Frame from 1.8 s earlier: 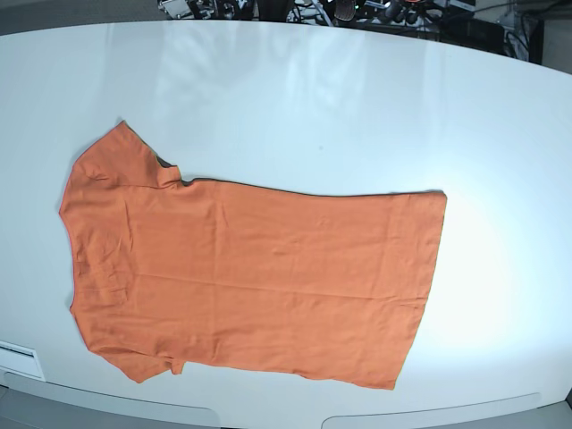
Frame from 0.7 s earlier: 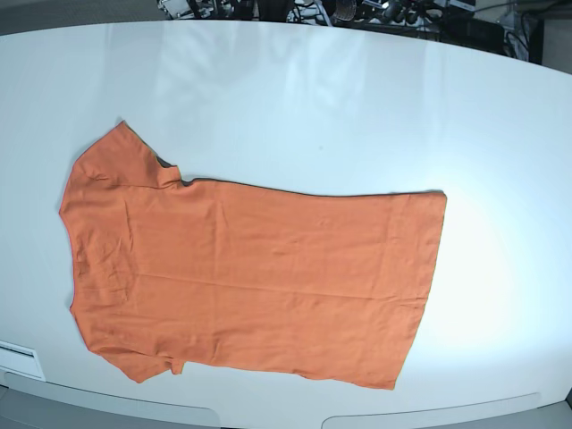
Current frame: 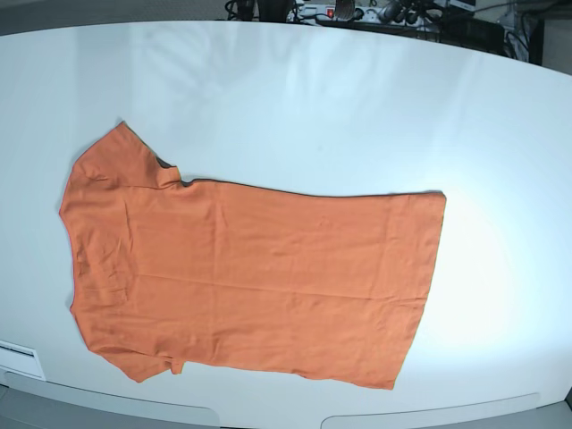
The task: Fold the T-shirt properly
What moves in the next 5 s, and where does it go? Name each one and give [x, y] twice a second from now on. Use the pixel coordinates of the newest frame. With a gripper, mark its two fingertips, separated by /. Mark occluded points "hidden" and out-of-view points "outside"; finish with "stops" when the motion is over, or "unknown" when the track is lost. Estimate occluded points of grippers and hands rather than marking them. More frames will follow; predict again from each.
orange T-shirt: [243, 270] [243, 270] [243, 270] [243, 270] [243, 270] [242, 271] [242, 271] [243, 272] [241, 256] [238, 223] [238, 202]
robot's left gripper: outside [390, 14]/[389, 13] [420, 120]/[420, 119] [446, 186]/[439, 150] [418, 217]/[419, 183] [409, 194]/[409, 192] [410, 194]/[410, 192] [410, 194]/[410, 192] [412, 186]/[413, 184] [421, 150]/[422, 148] [423, 126]/[424, 124]
robot's right gripper: outside outside [156, 73]/[155, 74] [167, 96]/[166, 97] [171, 95]/[169, 96] [161, 109]/[153, 114] [156, 128]/[135, 141] [128, 136]/[116, 144] [112, 139]/[110, 140] [79, 97]/[77, 98] [79, 58]/[77, 59]

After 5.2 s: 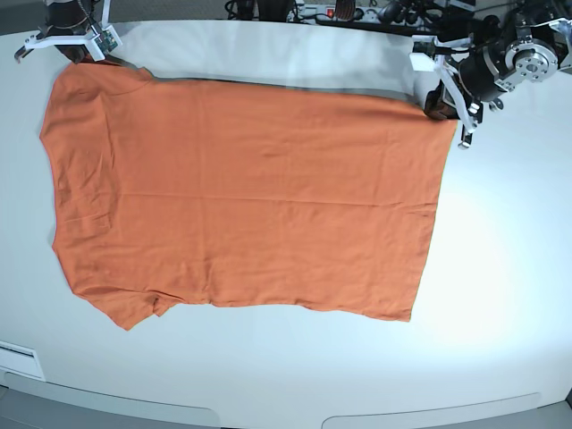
orange T-shirt: [238, 193] [237, 196] [236, 213] [236, 217] [236, 221] [235, 223] [234, 226] stops
robot's left gripper: [424, 119]/[425, 117] [409, 134]/[410, 133] [427, 166]/[427, 164] [422, 183]/[422, 181] [411, 182]/[411, 180] [401, 205]/[401, 203] [391, 230]/[390, 228] [403, 236]/[403, 234] [407, 249]/[406, 247] [424, 281]/[423, 280] [385, 251]/[385, 251]
robot's right gripper: [78, 58]/[76, 59] [79, 105]/[78, 106] [78, 134]/[76, 135] [80, 156]/[78, 158] [90, 178]/[89, 179] [85, 198]/[83, 199] [89, 213]/[88, 214] [86, 211]/[84, 212] [86, 209]/[84, 210] [66, 223]/[54, 227] [93, 194]/[92, 194]

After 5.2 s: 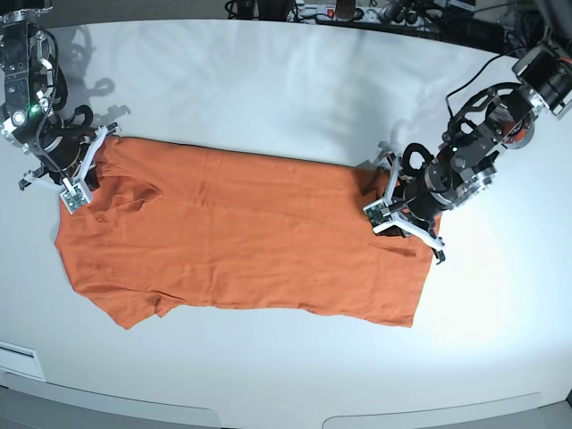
orange T-shirt: [233, 231] [231, 207] [228, 183] [221, 160] [215, 147] [209, 134] stops
robot's left gripper: [377, 238]/[377, 238] [373, 204]/[373, 204] [377, 141]/[377, 141] [390, 125]/[390, 124] [393, 124]/[393, 123] [387, 140]/[387, 139] [397, 171]/[397, 170] [454, 264]/[453, 263] [469, 254]/[438, 246] [432, 224]/[405, 216] [410, 236]/[385, 229]
robot's right gripper: [102, 188]/[100, 189] [105, 158]/[104, 159] [97, 112]/[96, 112] [78, 65]/[77, 66] [74, 55]/[72, 55] [62, 74]/[60, 74] [65, 87]/[43, 96] [47, 116]/[24, 123] stops

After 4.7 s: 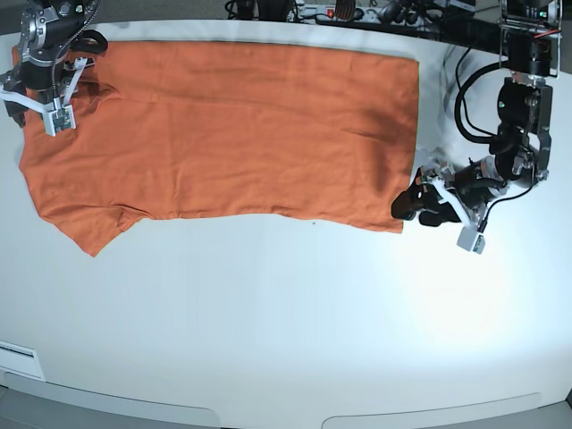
orange T-shirt: [209, 135] [209, 135] [209, 135] [211, 136] [214, 137] [214, 137] [214, 137] [234, 177] [235, 173] [238, 161] [237, 149]
robot's left gripper: [421, 222]/[395, 214] [389, 226]/[366, 218] [385, 212]/[384, 212] [389, 214]/[388, 214] [388, 213]/[387, 212] [388, 213]/[387, 212] [389, 217]/[388, 217] [400, 272]/[399, 271] [395, 261]/[394, 260] [417, 253]/[416, 253] [408, 216]/[408, 215]
robot's right gripper: [48, 116]/[25, 123] [48, 116]/[24, 123] [72, 131]/[48, 139] [93, 220]/[68, 225] [88, 265]/[69, 261] [99, 258]/[84, 254] [99, 255]/[97, 254] [91, 284]/[89, 283] [87, 243]/[86, 244] [76, 230]/[74, 231] [91, 203]/[89, 204]

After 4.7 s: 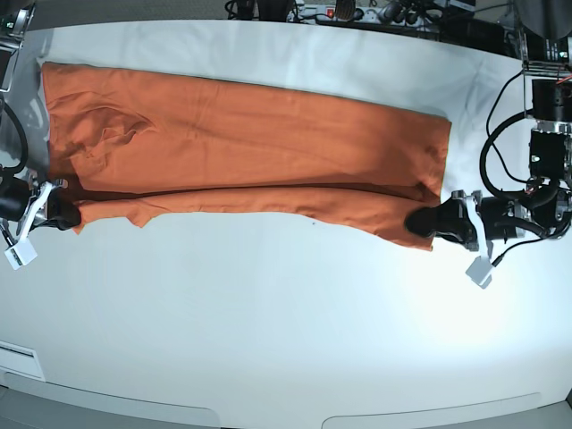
orange T-shirt: [240, 154] [236, 146] [232, 138] [230, 135] [229, 136] [229, 136] [229, 136] [229, 136] [229, 136] [227, 136] [222, 136]
robot's left gripper: [411, 230]/[410, 229] [416, 209]/[415, 208] [418, 171]/[418, 170] [423, 162]/[415, 145] [432, 166]/[416, 140] [463, 205]/[444, 182] [464, 190]/[443, 171] [473, 162]/[450, 153] [458, 160]/[435, 155] [423, 155]/[401, 146] [402, 141]/[400, 140]
robot's right gripper: [81, 226]/[79, 227] [85, 188]/[83, 190] [68, 173]/[66, 174] [67, 174]/[65, 175] [67, 176]/[66, 176] [79, 171]/[78, 171] [92, 154]/[91, 154] [92, 147]/[91, 147] stops

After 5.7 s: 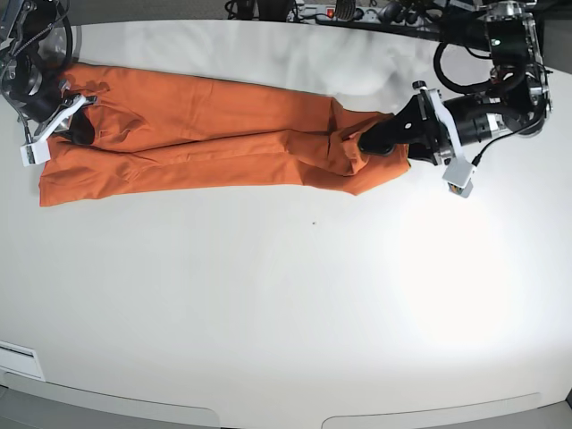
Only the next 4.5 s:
orange T-shirt: [214, 136] [184, 134] [172, 133] [170, 133] [170, 133] [165, 139] stops
robot's left gripper: [366, 152]/[364, 149] [282, 143]/[280, 140] [250, 144]/[248, 141] [250, 153]/[232, 125] [258, 161]/[258, 160] [248, 149]/[247, 148] [255, 145]/[255, 144] [258, 145]/[257, 144] [258, 145]/[257, 144] [247, 140]/[247, 139]
robot's right gripper: [93, 145]/[92, 145] [93, 143]/[92, 144] [93, 143]/[92, 143] [94, 142]/[93, 143] [94, 143]/[93, 143] [89, 148]/[88, 149] [47, 156]/[25, 155] [49, 148]/[42, 140] [85, 149]/[78, 145] [83, 151]/[82, 151]

